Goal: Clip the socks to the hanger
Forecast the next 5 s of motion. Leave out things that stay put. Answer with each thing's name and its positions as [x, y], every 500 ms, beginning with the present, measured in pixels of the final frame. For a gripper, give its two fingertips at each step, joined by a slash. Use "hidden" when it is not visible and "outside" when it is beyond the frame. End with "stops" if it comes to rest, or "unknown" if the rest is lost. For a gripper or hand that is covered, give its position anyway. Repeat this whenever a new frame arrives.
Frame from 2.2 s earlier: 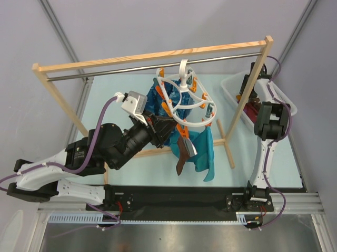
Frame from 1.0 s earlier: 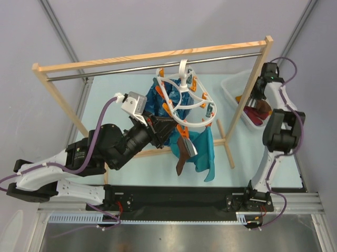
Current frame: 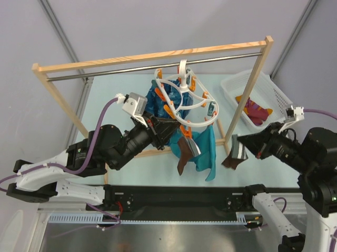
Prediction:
brown sock with striped cuff: [235, 154] [220, 168] [207, 176] [198, 165] [189, 152] [186, 150] [184, 152] [183, 151] [183, 151] [184, 151] [185, 148]
robot's left gripper: [178, 122]/[179, 122] [181, 122]/[182, 122] [186, 122]/[187, 123] [188, 123]/[189, 123] [185, 123]/[186, 124] [183, 123]/[184, 124] [183, 124]/[184, 124] [184, 124]/[185, 124] [180, 124]/[185, 126] [173, 126]/[189, 134] [158, 130]/[162, 133]
robot's right gripper: [240, 136]/[240, 136] [220, 176]/[220, 176] [211, 164]/[211, 164] [187, 169]/[187, 169] [192, 141]/[192, 141] [191, 138]/[191, 138] [191, 136]/[191, 136] [189, 137]/[189, 137] [189, 136]/[189, 136] [189, 135]/[189, 135] [193, 135]/[198, 134]

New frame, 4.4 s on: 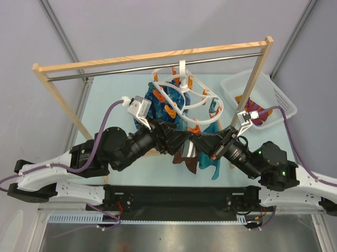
brown sock with striped cuff: [183, 152] [185, 148] [192, 143] [202, 131] [203, 127] [201, 135] [199, 135] hidden hidden hidden hidden
white oval clip hanger: [186, 95] [187, 94] [187, 90] [184, 83] [184, 82] [187, 84] stops
robot's left gripper: [176, 125]/[190, 131] [158, 129]/[166, 135] [155, 133]/[167, 138] [150, 141]/[161, 143] [141, 126]/[155, 129] [142, 122]/[154, 126] [144, 119]/[156, 124] [146, 118]/[156, 122] [164, 115]/[175, 117] [163, 114]/[177, 114] [190, 113]/[209, 111]
robot's right gripper: [189, 135]/[189, 135] [190, 136]/[194, 135] [211, 117]/[218, 117] [212, 96]/[219, 97] [207, 96]/[219, 96] [215, 117]/[232, 116] [215, 130]/[228, 125] [208, 147]/[210, 135] [169, 152]/[180, 140] [202, 126]/[213, 120] [230, 127]/[239, 121]

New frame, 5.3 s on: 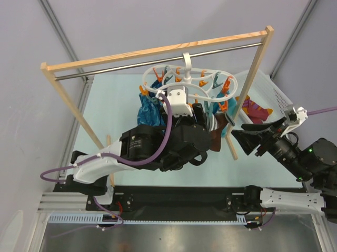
brown sock with striped cuff: [207, 129] [207, 129] [207, 129] hidden hidden [202, 130] [201, 130] [199, 131] [198, 132] stops
white oval clip hanger: [190, 85] [190, 85] [190, 84] [189, 82] [188, 81] [183, 82] stops
robot's left gripper: [186, 114]/[204, 113] [179, 109]/[198, 107] [183, 105]/[201, 104] [185, 105]/[201, 104] [183, 93]/[191, 94] [177, 97]/[184, 97] [164, 103]/[187, 110] [157, 114]/[180, 124] [167, 133]/[178, 144] [153, 119]/[173, 133] [166, 135]/[182, 149]
robot's right gripper: [232, 129]/[241, 124] [231, 132]/[240, 127] [231, 132]/[240, 127] [231, 133]/[240, 128] [231, 134]/[239, 128] [226, 135]/[235, 129] [222, 136]/[231, 130] [218, 138]/[228, 132] [208, 140]/[219, 134] [202, 140]/[214, 135] [195, 141]/[207, 135]

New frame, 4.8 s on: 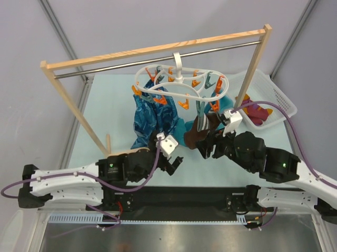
robot's left gripper: [167, 141]/[182, 156] [158, 112]/[173, 119] [168, 114]/[182, 112] [178, 106]/[196, 101] [170, 107]/[187, 101] [174, 105]/[190, 99] [157, 108]/[171, 104] [132, 109]/[147, 105] [131, 109]/[146, 106] [120, 108]/[133, 105] [120, 110]/[133, 107]
robot's right gripper: [196, 142]/[208, 137] [197, 130]/[207, 124] [198, 120]/[209, 115] [210, 118]/[221, 113] [215, 117]/[226, 112] [212, 118]/[223, 113] [185, 133]/[193, 124] [173, 125]/[185, 116] [162, 125]/[173, 115] [155, 120]/[166, 109] [153, 109]/[162, 101]

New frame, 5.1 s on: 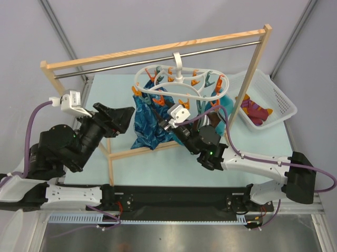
robot's left gripper: [121, 110]/[134, 107] [127, 110]/[142, 108] [142, 103]/[158, 99] [148, 102]/[162, 99] [148, 102]/[164, 97] [151, 98]/[161, 95] [156, 96]/[156, 96] [156, 98]/[156, 98] [158, 99]/[158, 99] [160, 101]/[160, 101] [150, 102]/[163, 99]
robot's right gripper: [153, 107]/[162, 99] [154, 104]/[158, 101] [155, 104]/[157, 101] [157, 103]/[159, 101] [158, 102]/[160, 100] [157, 103]/[160, 101] [156, 107]/[168, 98] [175, 120]/[187, 107] [161, 121]/[170, 112] [162, 112]/[166, 108] [164, 109]/[165, 109]

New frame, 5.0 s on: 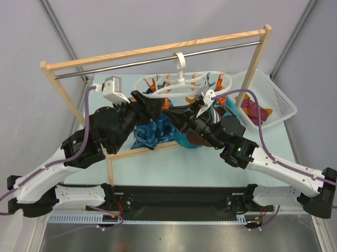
robot's left gripper: [151, 102]/[163, 99] [159, 101]/[171, 99] [153, 102]/[164, 101] [149, 103]/[159, 102] [160, 106]/[172, 105] [162, 103]/[174, 102] [161, 100]/[168, 100] [165, 99]/[165, 99] [166, 99]/[166, 99] [164, 99]/[164, 99] [162, 99]/[162, 99]
robot's right gripper: [165, 109]/[165, 108] [165, 109]/[165, 108] [165, 109]/[166, 108] [166, 109]/[167, 108] [166, 109]/[167, 109] [165, 110]/[166, 109] [165, 110]/[166, 110] [164, 112]/[168, 108] [170, 124]/[181, 112] [219, 116]/[219, 116] [282, 108]/[282, 108]

